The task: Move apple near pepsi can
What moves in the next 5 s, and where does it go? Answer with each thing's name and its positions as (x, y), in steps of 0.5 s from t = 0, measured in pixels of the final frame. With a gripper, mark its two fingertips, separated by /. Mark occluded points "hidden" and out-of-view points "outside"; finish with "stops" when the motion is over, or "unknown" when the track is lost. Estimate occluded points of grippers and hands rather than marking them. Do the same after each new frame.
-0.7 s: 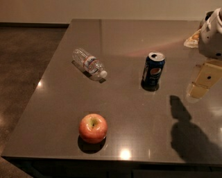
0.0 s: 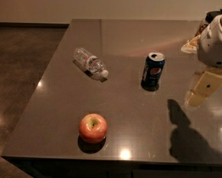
red apple: (93, 128) (93, 128) (93, 128) (93, 128) (93, 128) (93, 127) (93, 125) (100, 119) (120, 105) (139, 95) (147, 90)
robot gripper: (182, 49)/(187, 109) (160, 64)/(164, 128) (138, 79)/(142, 146) (118, 91)/(120, 160) (107, 95)/(105, 162) (99, 102)/(97, 159) (93, 112)/(92, 143) (101, 107)/(98, 137) (121, 95)/(117, 120) (142, 86)/(133, 108) (150, 83)/(140, 102)

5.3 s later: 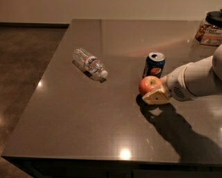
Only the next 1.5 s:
red apple: (151, 88) (153, 88) stops
robot gripper: (153, 81)/(143, 98) (155, 82)/(146, 98) (156, 81)/(145, 101) (157, 79)/(144, 104)

